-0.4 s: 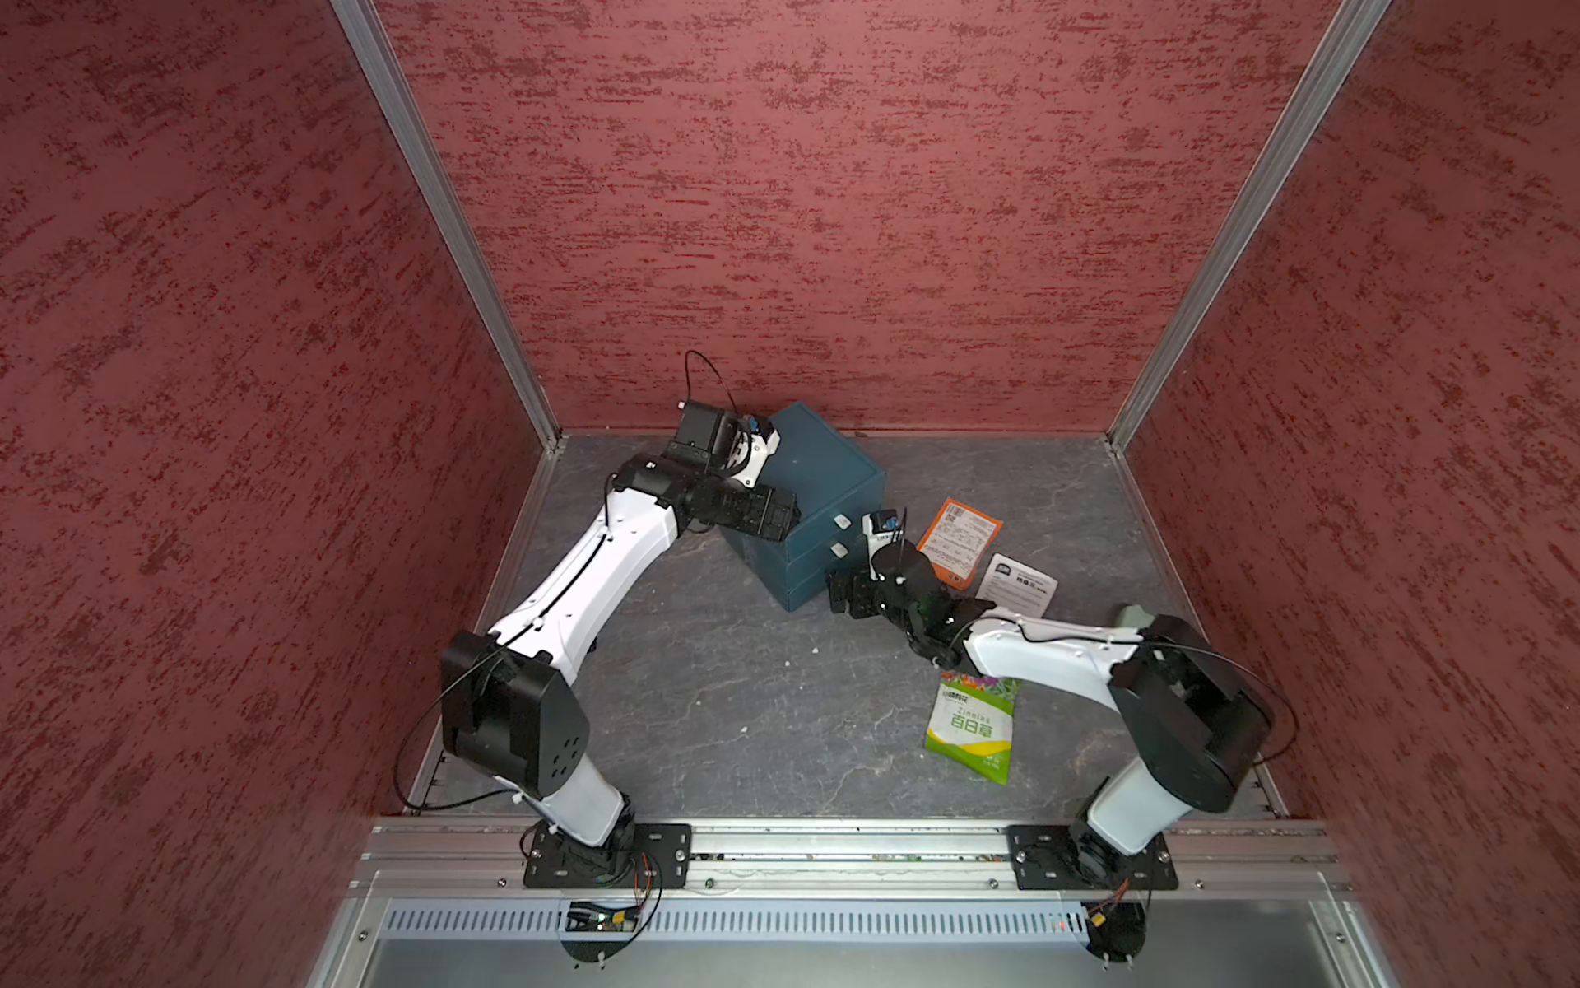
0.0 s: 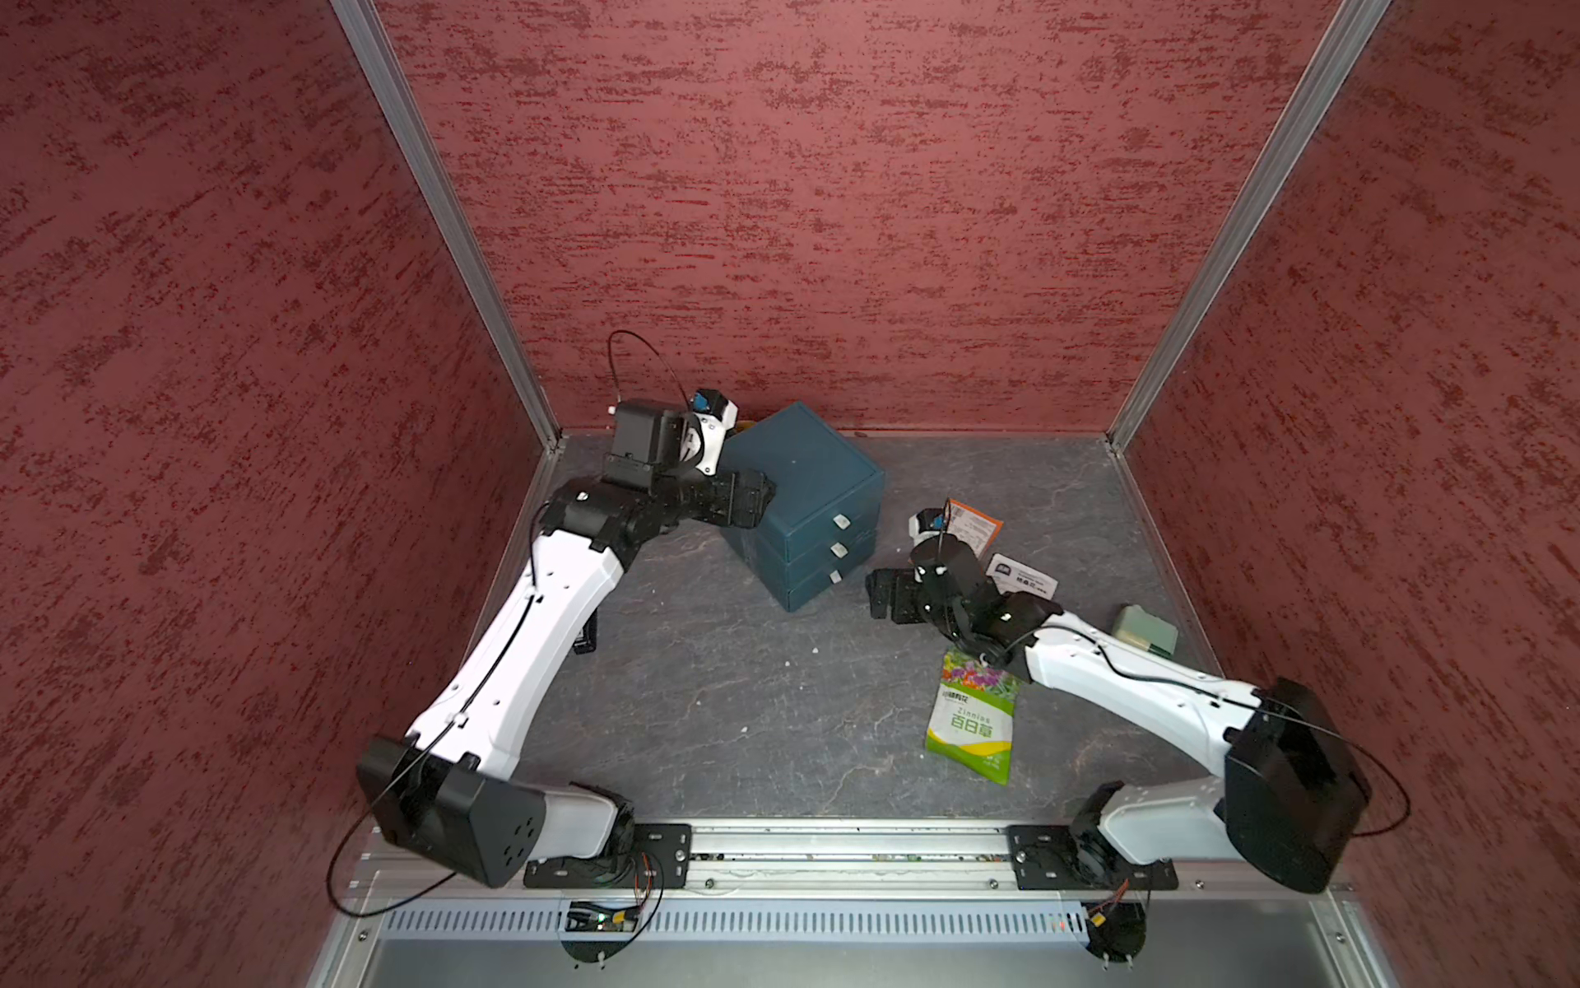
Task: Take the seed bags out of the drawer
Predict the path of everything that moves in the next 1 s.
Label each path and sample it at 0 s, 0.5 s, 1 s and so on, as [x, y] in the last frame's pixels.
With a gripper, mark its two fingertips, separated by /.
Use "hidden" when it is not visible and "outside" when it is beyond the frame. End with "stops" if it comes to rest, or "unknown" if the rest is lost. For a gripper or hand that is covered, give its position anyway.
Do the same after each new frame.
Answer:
robot's left gripper: [713, 475]/[772, 488] [664, 549]/[725, 553] [629, 567]/[687, 562]
robot's right gripper: [869, 580]/[926, 578] [969, 557]/[1030, 569] [1015, 549]/[1076, 557]

